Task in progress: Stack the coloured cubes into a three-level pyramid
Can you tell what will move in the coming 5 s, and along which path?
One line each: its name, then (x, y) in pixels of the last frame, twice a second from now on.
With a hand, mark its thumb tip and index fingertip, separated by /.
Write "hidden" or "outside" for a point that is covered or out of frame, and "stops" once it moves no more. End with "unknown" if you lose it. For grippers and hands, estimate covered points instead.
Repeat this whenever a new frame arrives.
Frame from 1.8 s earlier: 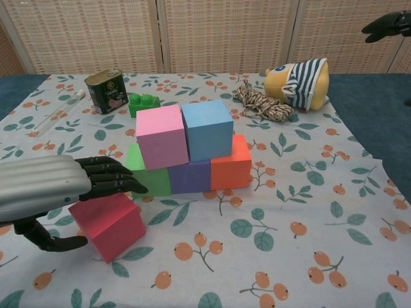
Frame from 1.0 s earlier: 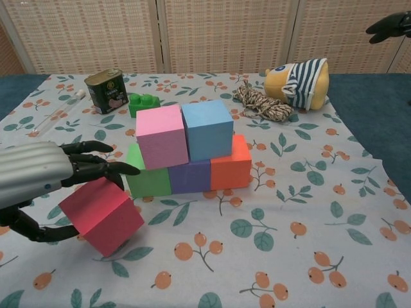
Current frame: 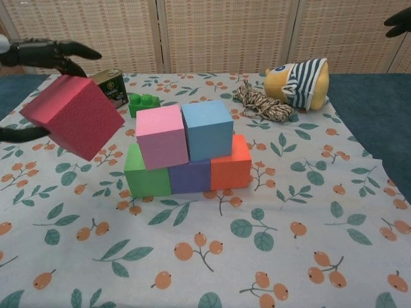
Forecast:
red foam cube: (73, 116) (112, 55) (175, 80) (175, 81) (166, 74) (160, 80) (161, 85) (162, 86) (163, 88) (172, 94) (174, 95)
left robot hand: (49, 131)/(87, 78) (92, 66)/(119, 15) (156, 91)/(193, 47) (157, 91)/(195, 53) (148, 82)/(187, 46) (141, 88)/(182, 51) (142, 94)/(183, 59) (143, 95)/(183, 60) (144, 96)/(185, 61) (144, 98)/(195, 62) (147, 90)/(208, 39)
right robot hand: (410, 98)/(386, 35) (410, 95)/(405, 32) outside outside outside outside outside outside outside outside outside

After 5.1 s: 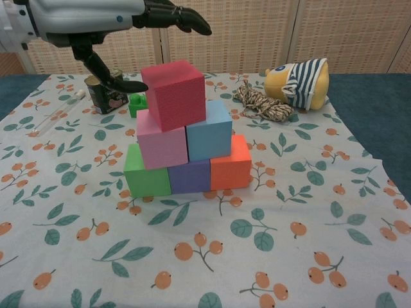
red foam cube: (173, 94) (173, 94) (173, 94) (173, 94) (175, 94) (179, 92) (181, 85) (182, 92) stops
left robot hand: (148, 87)/(211, 33) (79, 63)/(118, 0) outside outside outside outside outside outside outside outside outside
right robot hand: outside (410, 95)/(401, 33) (318, 77)/(289, 18) (221, 89)/(183, 33) (185, 102)/(155, 55) (191, 96)/(170, 63) (193, 90)/(173, 57) (194, 98)/(174, 65) (190, 101)/(172, 67) (191, 97)/(168, 56) (226, 84)/(200, 25)

